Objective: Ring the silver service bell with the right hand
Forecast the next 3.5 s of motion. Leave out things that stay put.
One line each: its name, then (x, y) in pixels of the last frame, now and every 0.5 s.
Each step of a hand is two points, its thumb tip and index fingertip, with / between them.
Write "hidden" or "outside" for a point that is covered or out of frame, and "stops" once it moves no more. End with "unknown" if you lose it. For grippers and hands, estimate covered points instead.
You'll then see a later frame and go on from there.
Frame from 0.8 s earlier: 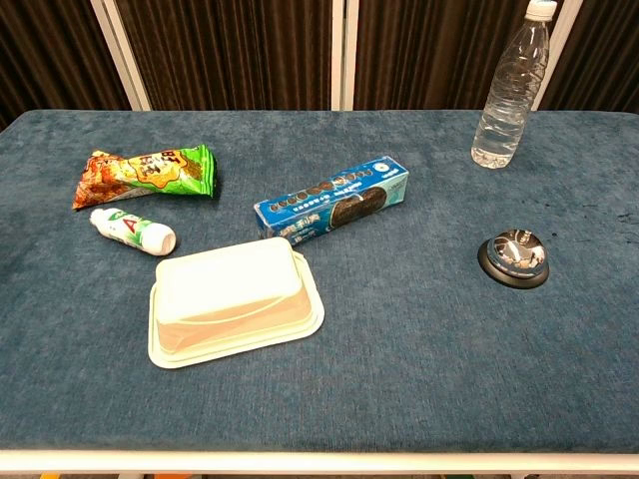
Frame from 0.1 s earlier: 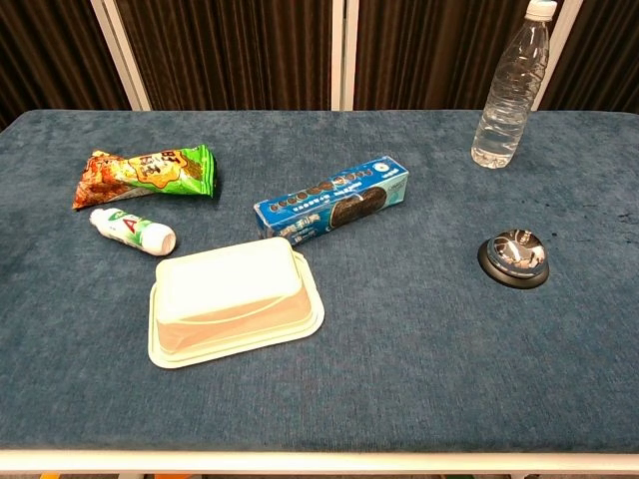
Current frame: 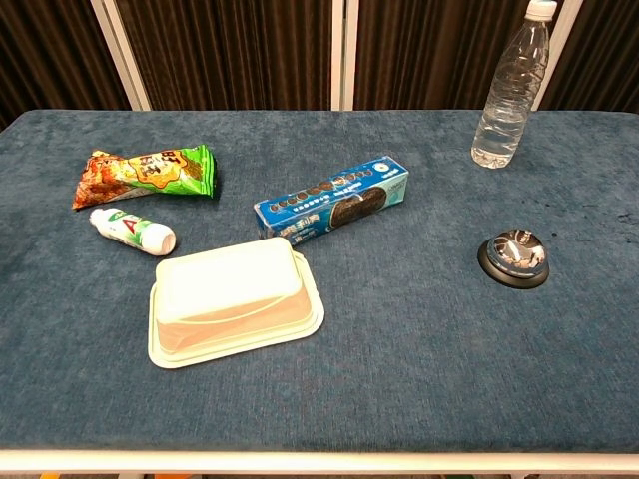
black and silver robot hand: outside (632, 242)/(573, 199) (587, 262)/(530, 224) (586, 256)/(529, 217) (584, 253)/(527, 214) (584, 264)/(526, 224) (619, 222)/(561, 177) outside

